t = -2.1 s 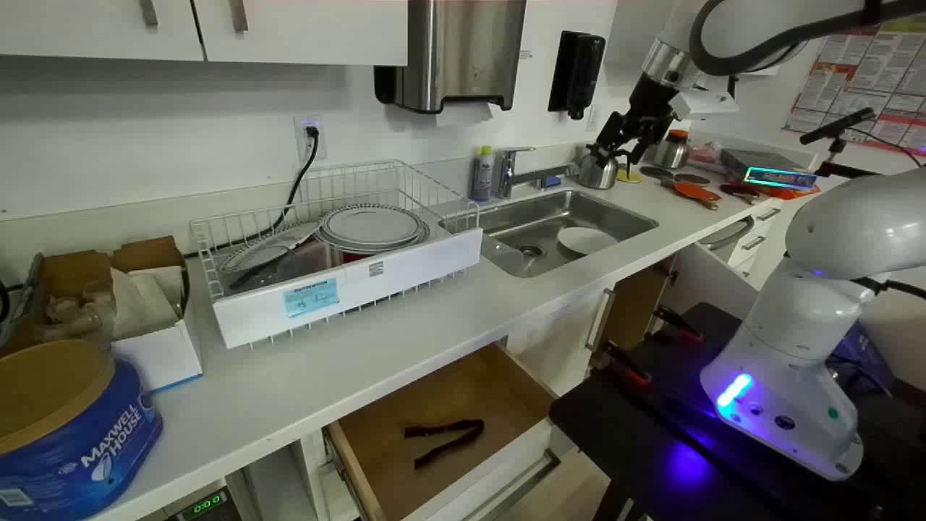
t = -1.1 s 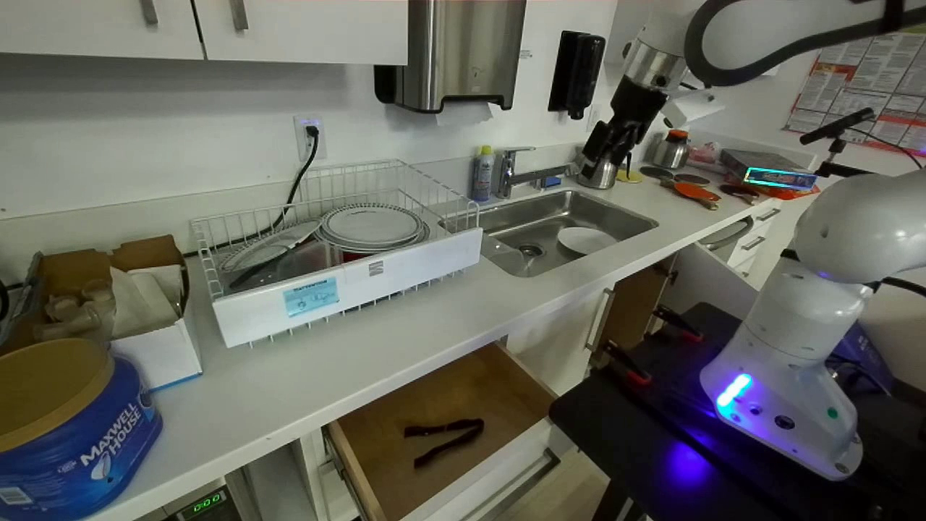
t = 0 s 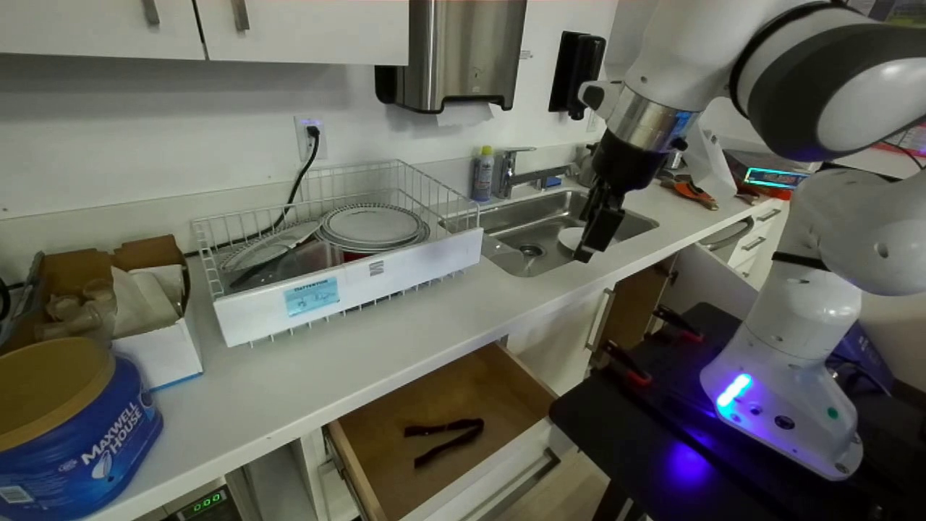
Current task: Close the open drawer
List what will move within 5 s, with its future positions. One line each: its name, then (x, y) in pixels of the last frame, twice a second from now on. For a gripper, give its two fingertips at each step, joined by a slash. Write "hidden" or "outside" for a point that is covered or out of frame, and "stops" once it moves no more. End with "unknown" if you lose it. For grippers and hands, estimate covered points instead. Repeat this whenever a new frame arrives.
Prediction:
gripper: (582, 221)/(578, 257) (571, 266)/(585, 318) (542, 386)/(584, 455) (524, 408)/(571, 475) (532, 416)/(591, 471) (511, 480)/outside (505, 515)/outside outside outside outside (507, 490)/(507, 490)

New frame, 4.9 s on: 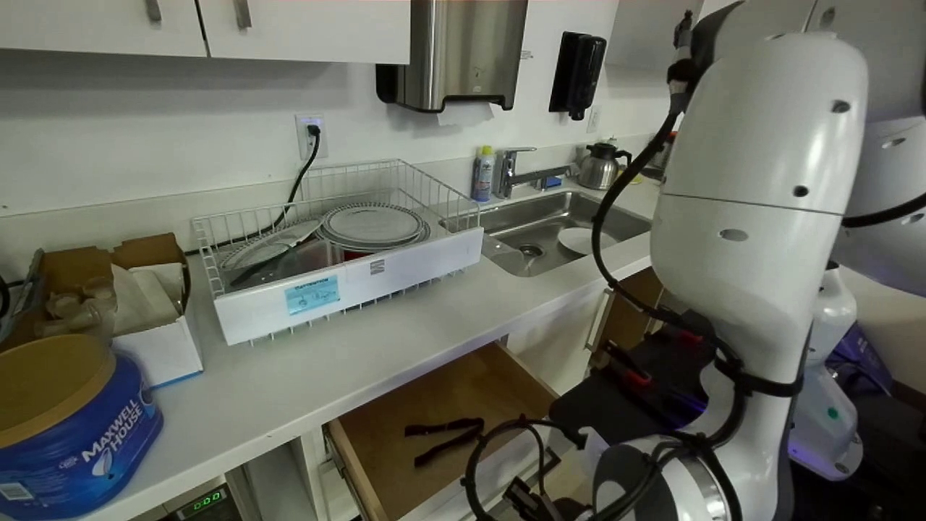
white drawer with wooden interior: (446, 434) (442, 431) (435, 425) (431, 419) (430, 418) (430, 418) (430, 418) (427, 416) (423, 411) (418, 407) (417, 405)
black tongs: (444, 439) (440, 433) (428, 415) (419, 402) (418, 401) (418, 401) (418, 401) hidden hidden hidden hidden
gripper: (510, 496)/(510, 496) (492, 478)/(492, 478) (444, 445)/(444, 445) (412, 404)/(412, 405) (397, 395)/(398, 396) (444, 461)/(445, 461) (466, 455)/(466, 455) (458, 447)/(458, 447) (439, 442)/(439, 442) (422, 420)/(423, 420) (413, 401)/(413, 401)

